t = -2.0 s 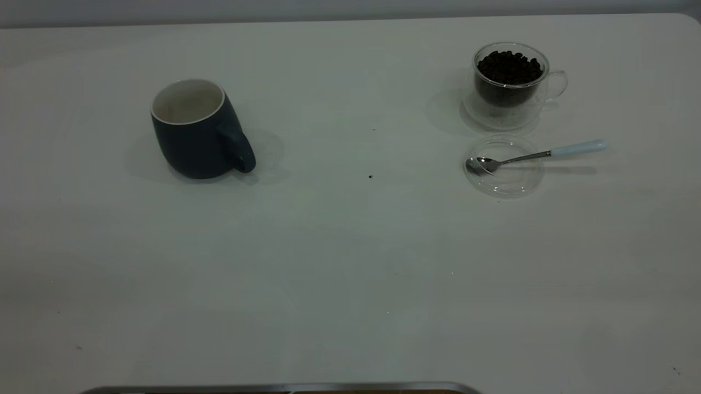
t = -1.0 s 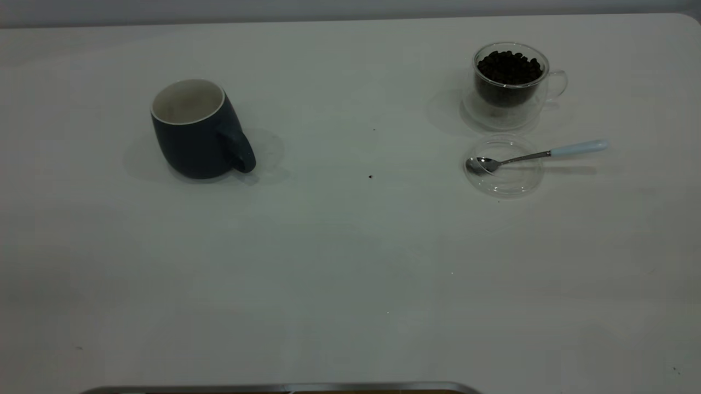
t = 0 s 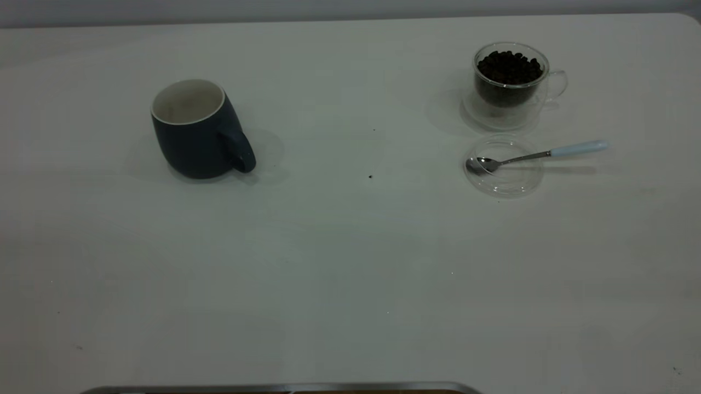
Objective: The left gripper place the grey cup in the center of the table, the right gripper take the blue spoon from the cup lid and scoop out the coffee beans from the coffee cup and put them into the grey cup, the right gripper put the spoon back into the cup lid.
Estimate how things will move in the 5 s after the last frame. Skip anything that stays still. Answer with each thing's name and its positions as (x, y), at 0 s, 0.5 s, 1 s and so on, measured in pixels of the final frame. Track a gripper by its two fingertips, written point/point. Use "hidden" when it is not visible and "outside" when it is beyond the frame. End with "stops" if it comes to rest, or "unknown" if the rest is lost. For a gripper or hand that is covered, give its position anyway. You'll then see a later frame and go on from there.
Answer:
dark grey mug: (200, 129) (200, 129) (200, 129) (200, 129) (200, 129) (216, 127) (267, 125) (311, 123) (336, 123) stops
robot's left gripper: outside outside outside (32, 57)/(62, 86) (137, 81)/(145, 118) (183, 79)/(187, 116) (239, 83)/(241, 120) (291, 76)/(294, 115) (291, 86)/(295, 125) outside outside

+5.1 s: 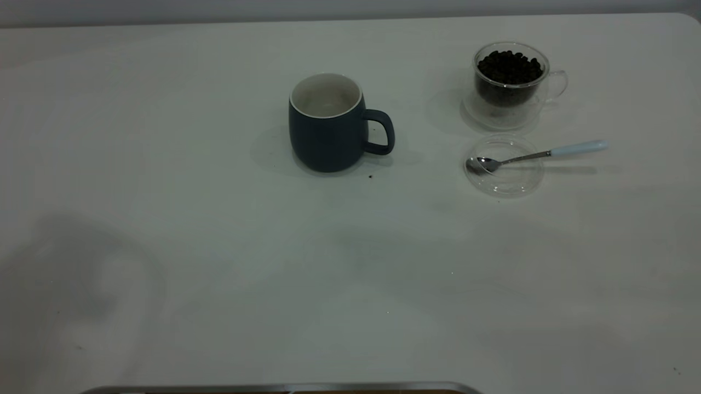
robot's right gripper: outside outside outside outside outside outside outside outside (651, 87)/outside (642, 112)/(676, 123) (615, 123)/(641, 136)

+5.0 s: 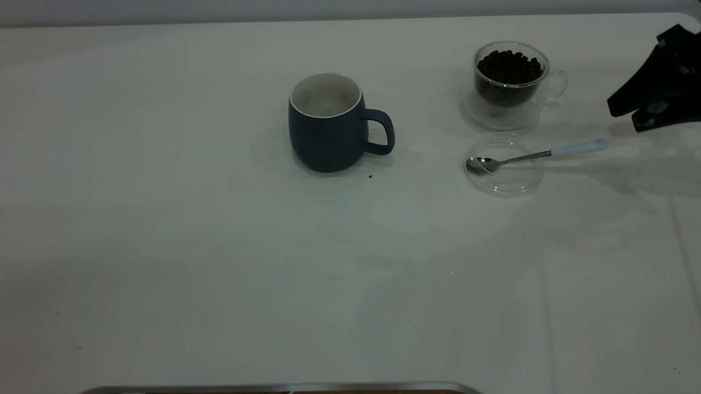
blue-handled spoon: (535, 156) (534, 156) (532, 156) (530, 156) (528, 156) (526, 155) (523, 153) (525, 148) (544, 127) (555, 71) (564, 56)
clear cup lid: (504, 167) (504, 167) (501, 167) (499, 167) (496, 166) (495, 166) (493, 166) stops
robot's right gripper: (615, 125)/(641, 139) (602, 151)/(623, 167) (586, 154)/(606, 173) (576, 155)/(592, 176) (573, 155)/(589, 178) (568, 158)/(584, 181) (562, 161)/(575, 182) (564, 169)/(567, 173) (590, 145)/(592, 150) (610, 20)/(613, 26) (607, 62)/(610, 67)

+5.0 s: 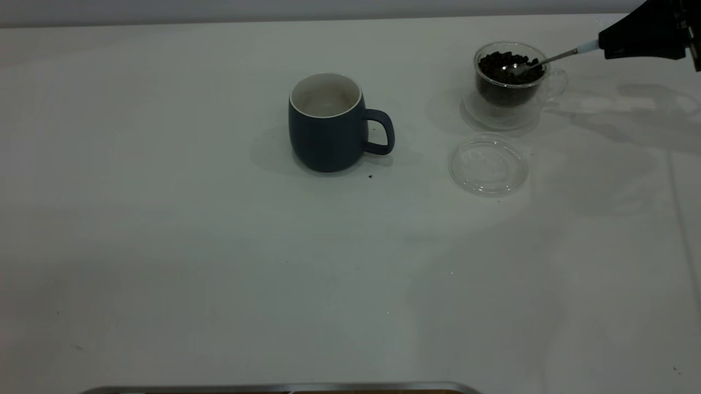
blue-handled spoon: (564, 56) (566, 60) (570, 62) (580, 55) (586, 45) (582, 39) (528, 32) (472, 26) (416, 19) (372, 57) (380, 44)
robot's right gripper: (607, 62)/(610, 67) (601, 73)/(604, 79) (607, 71)/(610, 77) (619, 62)/(621, 68) (627, 55)/(629, 62) (627, 48)/(629, 55) outside/(642, 5) outside/(547, 4) (457, 18)/(461, 25) (405, 66)/(409, 72) (413, 64)/(416, 66)

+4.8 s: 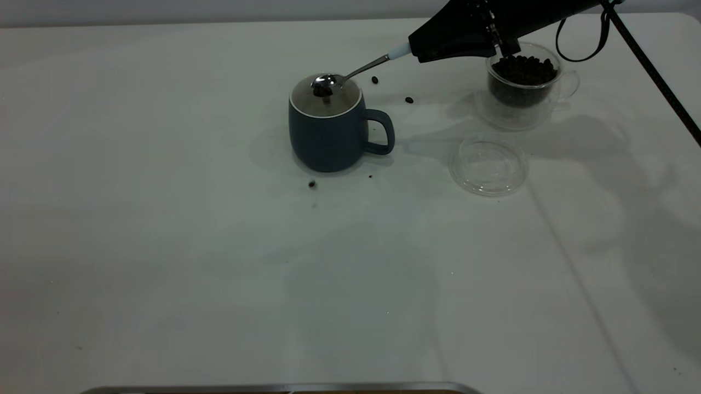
blue-handled spoon: (376, 63) (386, 24) (459, 11) (520, 37) (573, 88) (555, 109) (538, 131) (520, 155) stops
robot's right gripper: (410, 67)/(414, 71) (418, 22)/(421, 24) outside (637, 11)/(641, 15) (629, 91)/(632, 95) (588, 144)/(591, 148) (561, 159)/(565, 165) (557, 161)/(573, 179) (585, 114)/(613, 132) outside outside

